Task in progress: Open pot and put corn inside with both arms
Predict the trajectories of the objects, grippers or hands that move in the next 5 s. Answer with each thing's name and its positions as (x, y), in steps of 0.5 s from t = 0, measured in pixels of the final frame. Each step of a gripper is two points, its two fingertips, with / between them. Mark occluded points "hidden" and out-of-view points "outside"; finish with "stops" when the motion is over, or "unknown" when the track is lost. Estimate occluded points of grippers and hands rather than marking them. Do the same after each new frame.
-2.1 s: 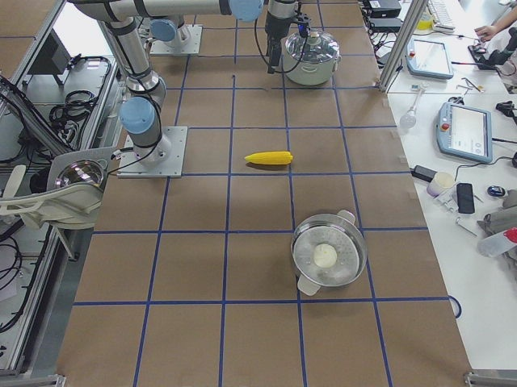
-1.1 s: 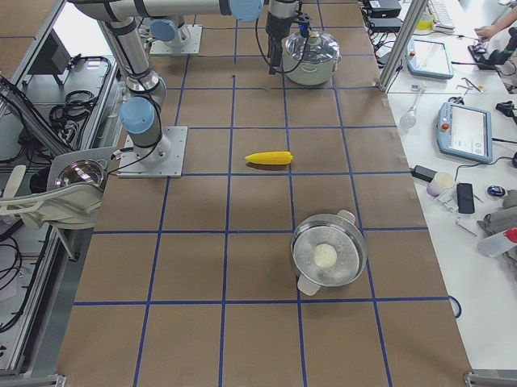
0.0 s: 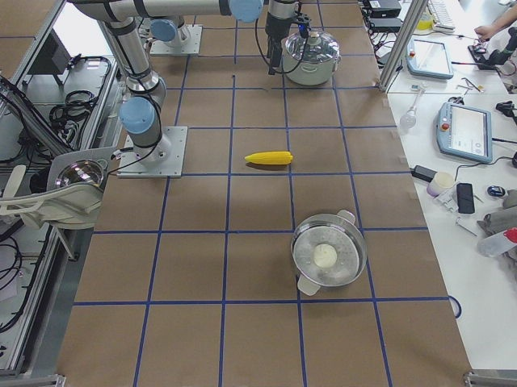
yellow corn cob: (269, 158) (269, 158) (269, 158) (269, 158) (269, 158) (269, 158) (269, 158) (269, 158) (273, 152) (281, 141) (288, 130)
glass pot lid: (312, 45) (312, 45) (312, 45) (312, 45) (312, 45) (312, 45) (312, 45) (312, 45) (312, 40) (313, 29) (313, 19)
left gripper: (272, 74)/(273, 69) (273, 74)/(274, 69) (270, 90)/(272, 85) (267, 107)/(269, 102) (268, 123)/(269, 117) (270, 138)/(271, 132) (274, 150)/(275, 144) (280, 159)/(281, 152) (286, 157)/(287, 150) (291, 147)/(292, 140) (296, 137)/(298, 130)
right gripper: outside outside outside outside outside outside (316, 39)/(316, 33) (317, 41)/(317, 35) (318, 36)/(318, 30) (318, 26)/(318, 21) (318, 16)/(318, 11)

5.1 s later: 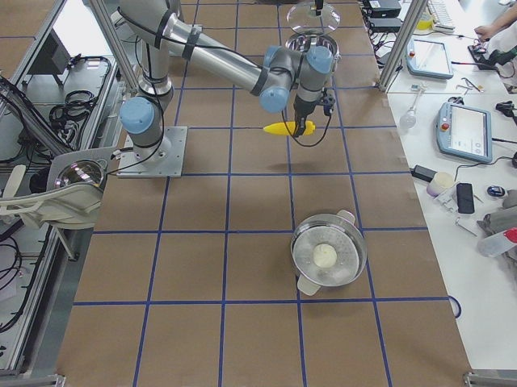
yellow corn cob: (290, 128) (301, 91) (311, 54) (316, 36) (314, 37) (313, 41) (312, 49) (311, 56) stops
glass pot lid: (313, 17) (301, 17) (288, 17) (281, 20) (281, 26) stops
left gripper: (297, 135)/(299, 127) (307, 98)/(308, 90) (317, 60)/(317, 53) (321, 42)/(320, 35) (320, 42)/(318, 35) (318, 43)/(316, 36) (314, 45)/(313, 38) (309, 48)/(309, 42) (292, 60)/(292, 55) (275, 73)/(275, 68) (269, 76)/(270, 71)
right gripper: (318, 14)/(318, 9) (304, 13)/(304, 8) (290, 12)/(290, 8) (283, 15)/(283, 10) (282, 20)/(282, 15) outside outside outside outside outside outside

